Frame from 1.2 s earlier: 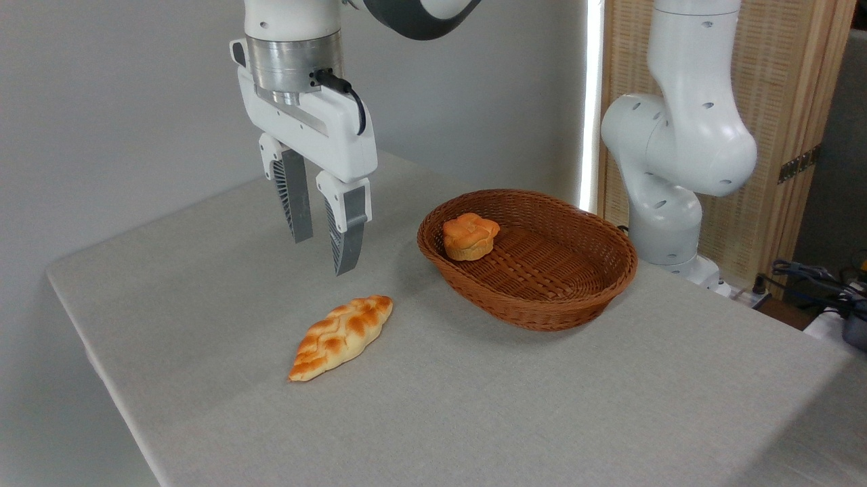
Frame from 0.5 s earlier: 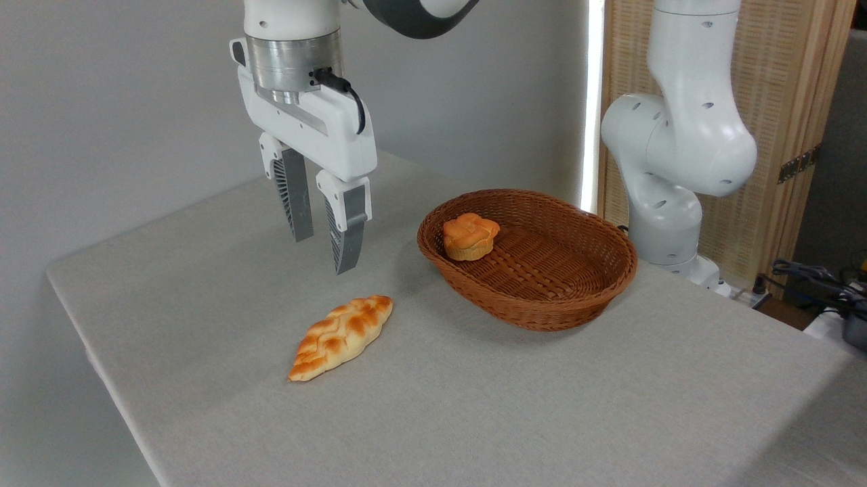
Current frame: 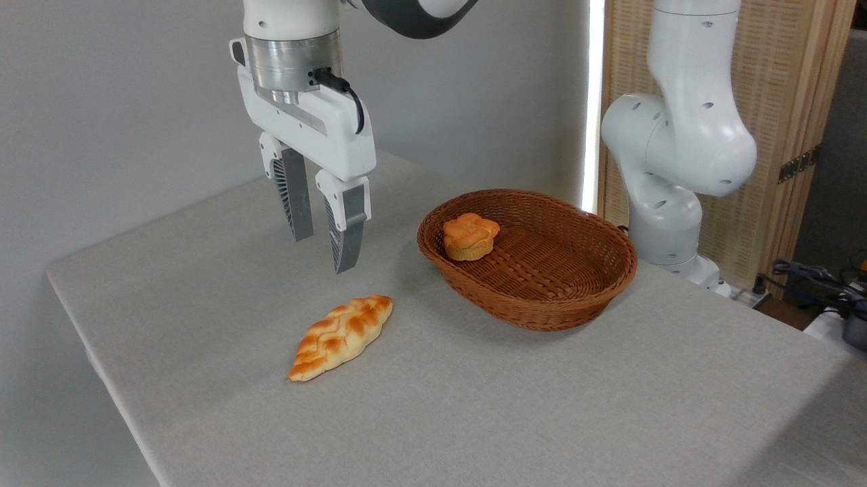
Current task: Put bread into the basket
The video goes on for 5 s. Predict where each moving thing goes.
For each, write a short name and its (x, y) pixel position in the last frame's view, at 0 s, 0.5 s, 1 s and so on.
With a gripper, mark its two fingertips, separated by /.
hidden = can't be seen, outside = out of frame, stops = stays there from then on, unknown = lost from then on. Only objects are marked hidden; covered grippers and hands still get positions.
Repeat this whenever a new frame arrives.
long braided bread: (341, 337) (341, 337) (341, 337) (341, 337) (341, 337) (341, 337) (341, 337) (341, 337) (340, 336) (338, 334) (347, 317)
white gripper with grey fingers: (303, 239)/(344, 272) (308, 238)/(349, 271) (308, 238)/(349, 271) (310, 242)/(351, 273) (314, 274)/(352, 305) (318, 305)/(353, 336) (321, 315)/(355, 346) (323, 319)/(358, 350) (325, 322)/(357, 350) (326, 321)/(350, 344) (338, 304)/(358, 323)

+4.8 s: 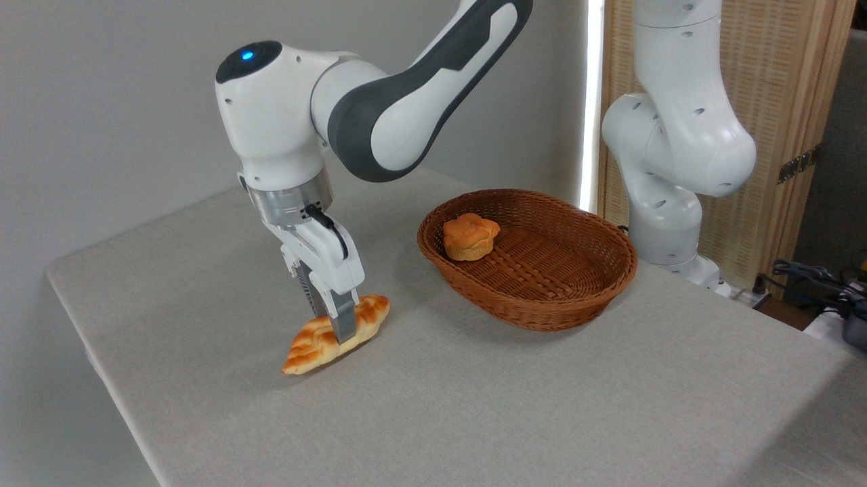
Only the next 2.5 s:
long braided bread: (336, 333) (364, 292) (392, 252) (467, 226) (494, 248) (496, 258)
white gripper with grey fingers: (327, 321)/(347, 340) (354, 280)/(375, 298) (382, 239)/(403, 256) (457, 216)/(475, 233) (469, 221)/(504, 245) (435, 222)/(473, 249)

